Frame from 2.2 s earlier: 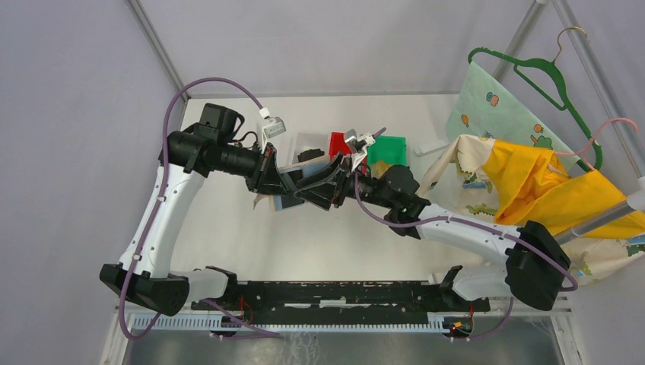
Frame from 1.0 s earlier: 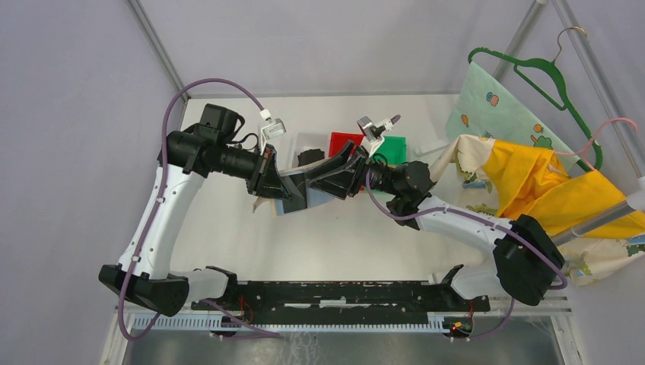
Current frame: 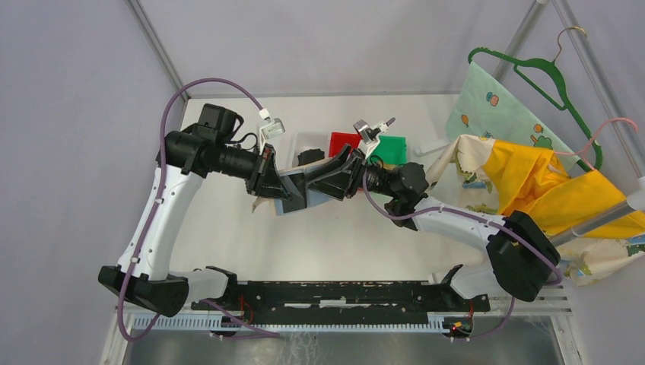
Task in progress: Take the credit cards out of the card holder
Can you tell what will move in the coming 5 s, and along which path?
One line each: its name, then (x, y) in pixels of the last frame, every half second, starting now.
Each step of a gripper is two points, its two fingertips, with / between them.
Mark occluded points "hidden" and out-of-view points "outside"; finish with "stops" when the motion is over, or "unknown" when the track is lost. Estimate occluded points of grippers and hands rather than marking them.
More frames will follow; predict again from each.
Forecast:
black credit card: (293, 193) (290, 194) (290, 194) (289, 194) (290, 194) (295, 194) (296, 191) (297, 188) (302, 187) (309, 184) (309, 182)
robot's left gripper: (292, 196)/(293, 197) (290, 197)/(290, 198) (290, 198)/(291, 199) (288, 197)/(289, 198) (286, 197)/(287, 198) (293, 194)/(294, 195) (295, 192)/(295, 193) (293, 188)/(293, 190) (296, 186)/(297, 187) stops
robot's right gripper: (306, 185)/(304, 178) (303, 186)/(299, 180) (301, 185)/(298, 179) (294, 180)/(294, 178) (291, 180)/(291, 180) (307, 182)/(307, 182) (311, 184)/(311, 183) (302, 183)/(301, 181) (311, 182)/(311, 182) (315, 183)/(315, 182) (308, 185)/(308, 184)

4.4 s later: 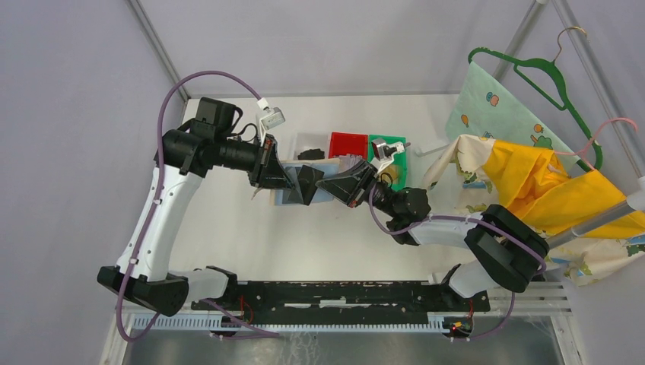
blue and tan card holder: (306, 181) (306, 179) (302, 180) (293, 180) (287, 183) (287, 184) (289, 185) (290, 187) (290, 195) (288, 209) (289, 210)
black credit card: (309, 185) (308, 183) (327, 168) (340, 148) (306, 149) (307, 154) (310, 162) stops
robot's left gripper: (295, 184)/(296, 185) (295, 182)/(296, 183) (294, 182)/(295, 183) (281, 185)/(282, 187) (277, 186)/(278, 188) (277, 187)/(278, 189) (278, 187)/(279, 189) (280, 188)/(281, 190) (280, 195)/(281, 196) (278, 212)/(278, 214) (280, 205)/(281, 207)
robot's right gripper: (315, 182)/(315, 182) (309, 185)/(308, 183) (331, 171)/(331, 171) (348, 142)/(348, 142) (309, 150)/(309, 150) (308, 153)/(308, 153) (308, 148)/(316, 146) (313, 158)/(326, 148) (331, 191)/(338, 174) (338, 204)/(350, 186) (347, 205)/(366, 190)

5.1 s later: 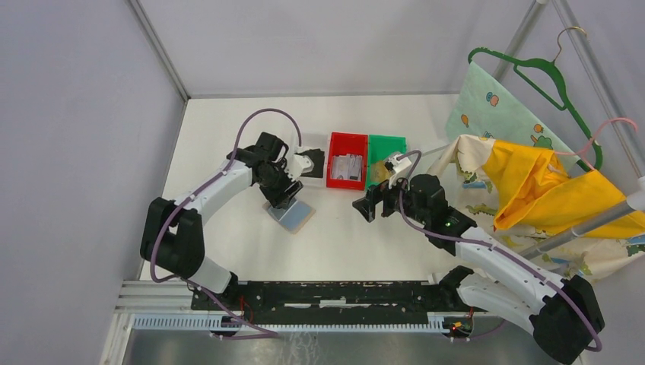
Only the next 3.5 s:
robot's left gripper: (278, 194)/(287, 207) (265, 166)/(284, 180) (225, 165)/(249, 171) (226, 163)/(249, 165) (227, 169)/(250, 171) stops
robot's right gripper: (354, 202)/(375, 189) (385, 187)/(413, 183) (431, 190)/(461, 196) (457, 194)/(486, 206) (456, 176)/(485, 188) (443, 169)/(474, 174) (441, 175)/(472, 179) (441, 175)/(472, 179)

